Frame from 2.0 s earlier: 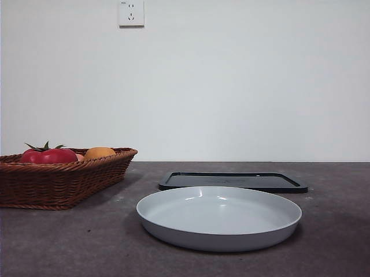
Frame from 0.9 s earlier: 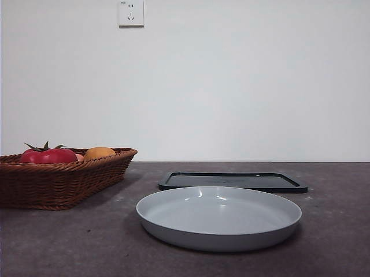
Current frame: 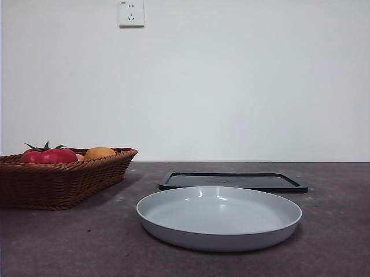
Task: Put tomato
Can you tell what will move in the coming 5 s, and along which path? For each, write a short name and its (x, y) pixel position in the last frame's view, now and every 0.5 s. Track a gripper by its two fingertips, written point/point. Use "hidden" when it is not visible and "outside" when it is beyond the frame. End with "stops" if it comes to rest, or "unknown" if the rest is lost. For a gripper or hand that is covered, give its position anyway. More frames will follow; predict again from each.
red tomato: (48, 173) (48, 173) (48, 173) (48, 173) (48, 173) (48, 173) (48, 173) (48, 173) (49, 168) (58, 134) (102, 103)
left gripper: outside outside outside (39, 63)/(0, 76) (60, 105)/(18, 114) (72, 136)/(31, 139) (75, 154)/(33, 154) (76, 163)/(35, 162) (77, 159)/(38, 158) (83, 123)/(44, 126) (125, 89)/(86, 98)

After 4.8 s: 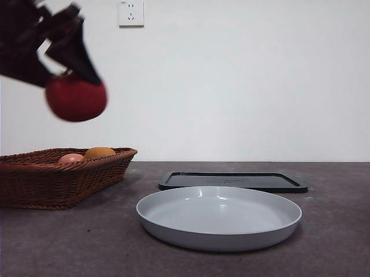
red tomato: (76, 97) (133, 111) (180, 134) (200, 165) (208, 185) (213, 191) stops
left gripper: (100, 84)/(61, 91) (156, 95)/(117, 106) (204, 118)/(164, 128) (226, 150)/(184, 157) (235, 172)/(193, 176) (242, 180)/(197, 183) (244, 165)/(195, 171) (213, 117)/(166, 130) (158, 54)/(115, 81) (100, 8)/(59, 50) (73, 0)/(33, 43)
right gripper: outside outside outside outside outside outside outside outside outside (335, 0)/(362, 24) (306, 3)/(335, 53)

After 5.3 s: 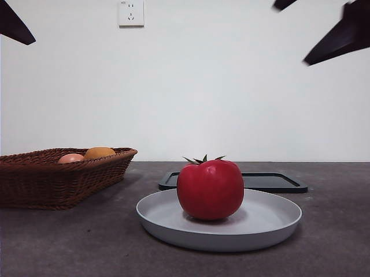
red tomato: (210, 190) (210, 190) (210, 190) (211, 190) (209, 147) (216, 115) (228, 155) (224, 164) stops
right gripper: (275, 9)/(305, 63) (203, 107)/(244, 129) (178, 160)/(223, 167) (177, 189)/(222, 186) (184, 148)/(221, 146) (196, 116)/(227, 115) (210, 156)/(241, 154) (205, 164)/(241, 165) (220, 82)/(261, 93) (268, 18)/(315, 44) (283, 3)/(323, 19)

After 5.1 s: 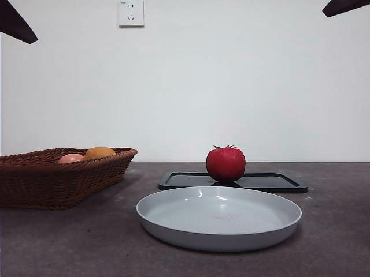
left gripper: (75, 0)/(35, 42) (90, 0)/(50, 11) outside outside outside outside outside outside outside outside outside
right gripper: (286, 0)/(325, 14) (280, 0)/(316, 0) outside outside outside outside outside outside outside outside outside

